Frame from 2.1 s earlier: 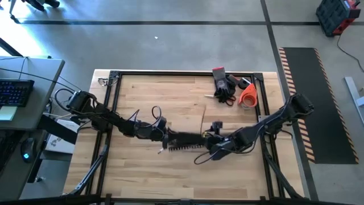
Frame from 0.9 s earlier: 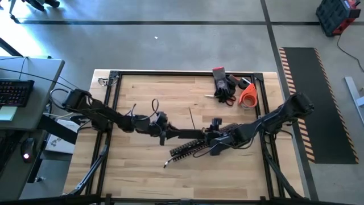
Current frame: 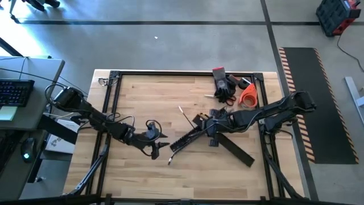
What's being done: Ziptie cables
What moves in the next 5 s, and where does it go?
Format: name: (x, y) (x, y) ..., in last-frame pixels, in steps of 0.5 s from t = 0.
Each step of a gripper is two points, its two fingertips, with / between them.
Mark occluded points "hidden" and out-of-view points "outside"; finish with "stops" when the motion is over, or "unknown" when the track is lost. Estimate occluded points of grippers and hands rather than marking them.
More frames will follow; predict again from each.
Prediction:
flat black duct cover: (224, 141) (232, 150) (232, 151) (230, 155) (228, 156) (222, 144) (217, 136) (214, 135) (214, 136) (211, 139) (209, 147)
robot's left gripper: (169, 138)/(170, 144) (170, 140)/(171, 146) (172, 147)/(172, 153) (173, 148)/(173, 154) (174, 144)/(175, 150) (176, 142)/(177, 149) (177, 140)/(177, 147) (177, 138)/(178, 144) (178, 133)/(180, 142) (182, 137)/(182, 140) (179, 142)/(179, 142)
robot's right gripper: (202, 130)/(203, 126) (220, 139)/(220, 136) (226, 139)/(226, 131) (226, 149)/(226, 142) (224, 151)/(223, 147) (215, 144)/(215, 143) (214, 137)/(214, 137) (209, 134)/(209, 134) (209, 135)/(209, 135) (208, 137)/(208, 137) (206, 143)/(207, 141)

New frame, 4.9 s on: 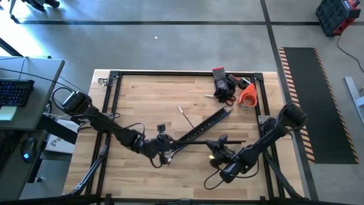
flat black duct cover: (208, 142) (217, 165) (218, 181) (218, 181) (216, 177) (207, 159) (204, 159) (202, 160) (202, 159) (202, 158) (202, 151)
robot's left gripper: (179, 142)/(179, 142) (184, 159)/(184, 159) (182, 168)/(180, 171) (189, 168)/(188, 174) (193, 168)/(192, 174) (189, 161)/(189, 167) (185, 156)/(186, 163) (182, 156)/(184, 162) (182, 155)/(184, 161) (182, 153)/(184, 159) (180, 153)/(181, 155)
robot's right gripper: (206, 142)/(206, 142) (211, 156)/(209, 145) (210, 162)/(207, 149) (217, 179)/(212, 167) (219, 181)/(216, 169) (210, 162)/(208, 152) (201, 167)/(196, 157) (199, 172)/(193, 159) (197, 169)/(193, 157) (197, 165)/(195, 158) (196, 160)/(194, 152)

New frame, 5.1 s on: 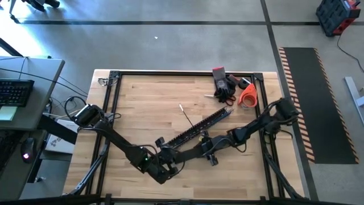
flat black duct cover: (202, 150) (200, 140) (198, 130) stops
robot's left gripper: (181, 152)/(181, 153) (171, 144)/(171, 144) (166, 139)/(166, 139) (169, 140)/(169, 140) (170, 141)/(170, 141) (176, 145)/(176, 145) (179, 143)/(179, 143) (179, 143)/(179, 143) (185, 139)/(185, 139) stops
robot's right gripper: (196, 158)/(194, 150) (196, 150)/(193, 141) (190, 139)/(186, 132) (190, 137)/(186, 130) (191, 137)/(187, 131) stops

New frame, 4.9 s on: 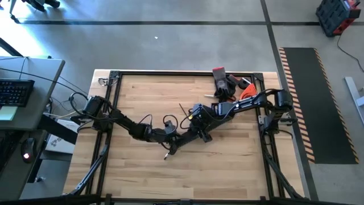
black slotted cable duct: (198, 128) (198, 128) (198, 128) (198, 128) (199, 128) (199, 128) (200, 128) (200, 129) (195, 129) (186, 131) (185, 131)
flat black duct cover: (200, 128) (200, 128) (200, 128) (200, 128) (200, 128) (200, 128) (200, 128) (200, 128) (195, 129) (186, 130) (185, 130)
cable bundle with light connectors: (196, 130) (196, 130) (196, 130) (197, 130) (197, 131) (198, 131) (198, 131) (198, 132) (192, 131) (182, 132) (180, 131)
robot's left gripper: (184, 138)/(184, 138) (189, 137)/(189, 137) (189, 137)/(189, 137) (189, 137)/(189, 137) (189, 138)/(189, 138) (189, 139)/(189, 139) (189, 139)/(189, 139) (189, 141)/(189, 141) (164, 131)/(164, 131) (170, 136)/(170, 136) (170, 130)/(170, 130)
robot's right gripper: (193, 139)/(189, 132) (192, 139)/(189, 132) (192, 139)/(188, 132) (193, 132)/(189, 120) (199, 120)/(200, 115) (206, 116)/(206, 116) (214, 105)/(214, 105) (217, 110)/(217, 110) (214, 111)/(214, 111) (208, 124)/(208, 124) (202, 130)/(202, 130)

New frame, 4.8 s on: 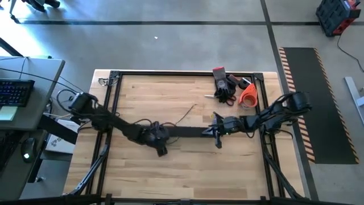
black slotted cable duct: (185, 133) (184, 128) (183, 122) stops
flat black duct cover: (185, 132) (184, 127) (183, 121) stops
cable bundle with light connectors: (180, 133) (180, 127) (179, 122) stops
thin black zip tie: (185, 115) (187, 111) (190, 108) stops
robot's left gripper: (169, 140)/(169, 140) (177, 125)/(177, 125) (168, 111)/(168, 111) (148, 104)/(148, 104) (146, 114)/(146, 114) (148, 117)/(148, 117) (148, 117)/(148, 117) (148, 117)/(148, 117) (148, 117)/(148, 117) (144, 120)/(144, 120) (143, 121)/(143, 121)
robot's right gripper: (203, 134)/(203, 134) (211, 117)/(211, 117) (226, 111)/(226, 111) (228, 111)/(228, 111) (226, 115)/(226, 115) (226, 114)/(226, 114) (227, 122)/(227, 122) (228, 126)/(228, 126) stops

